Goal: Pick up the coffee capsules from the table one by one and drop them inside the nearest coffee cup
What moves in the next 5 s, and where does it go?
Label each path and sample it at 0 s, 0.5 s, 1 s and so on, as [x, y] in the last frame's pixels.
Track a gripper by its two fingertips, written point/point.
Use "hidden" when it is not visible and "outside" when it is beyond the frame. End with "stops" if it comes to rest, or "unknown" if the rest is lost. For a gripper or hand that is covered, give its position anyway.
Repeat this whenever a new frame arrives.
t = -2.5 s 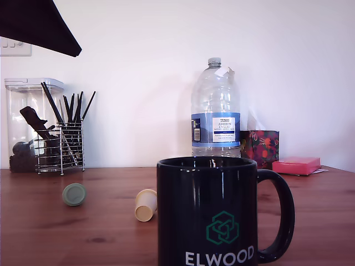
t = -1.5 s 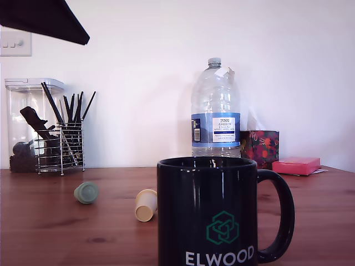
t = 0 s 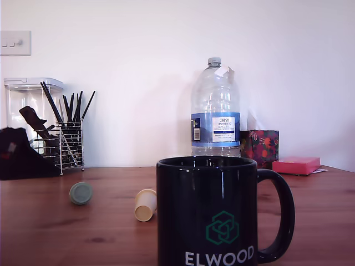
green coffee capsule: [81, 193] [83, 193] [83, 193] [83, 193] [83, 193] [88, 186] [99, 168] [112, 137] [125, 93] [138, 78] [163, 84]
black robot gripper: [59, 172]/[57, 172] [70, 166]/[66, 164] [76, 165]/[72, 162] [90, 187]/[84, 182] [94, 189]/[88, 183] [100, 185]/[94, 180] [107, 170]/[101, 168] [118, 140]/[110, 141] [134, 96]/[121, 101] [149, 83]/[133, 91] [176, 90]/[156, 98]

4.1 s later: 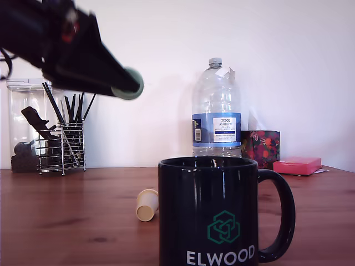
green coffee capsule: [128, 84] [140, 77] [177, 94] hidden hidden hidden hidden hidden hidden hidden hidden
black robot gripper: [137, 88]/[124, 93] [152, 82]/[135, 91] [190, 101]/[170, 106] [204, 120]/[181, 121] [211, 136]/[185, 132] [214, 146]/[187, 140] [181, 117]/[165, 113] [147, 87]/[143, 86] [117, 129]/[114, 129] [124, 150]/[120, 151] [136, 160]/[120, 164]

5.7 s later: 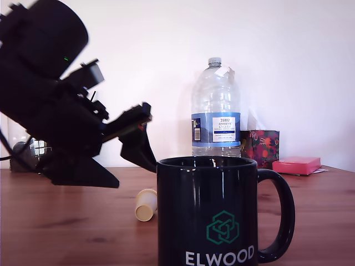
beige coffee capsule: [146, 205] [146, 205] [146, 205] [144, 204] [148, 186] [174, 117] [189, 122] [201, 128] [204, 138] [205, 145] hidden
black robot gripper: [161, 172]/[118, 185] [159, 191]/[121, 199] [157, 209]/[123, 214] [151, 210]/[128, 212] [151, 194]/[138, 193] [173, 126]/[161, 124] [184, 131]/[170, 128] [193, 137]/[178, 133] [195, 145]/[180, 140] [202, 138]/[189, 134] [219, 111]/[209, 110]

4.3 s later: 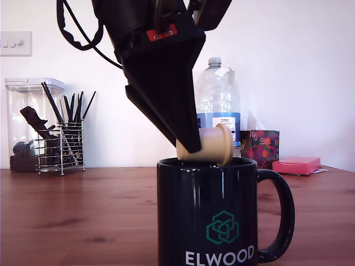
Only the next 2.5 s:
black robot gripper: [196, 149]/[181, 144] [212, 122]/[201, 120] [229, 95]/[221, 96] [168, 89]/[163, 90] [89, 87]/[84, 88] [17, 86]/[14, 87]

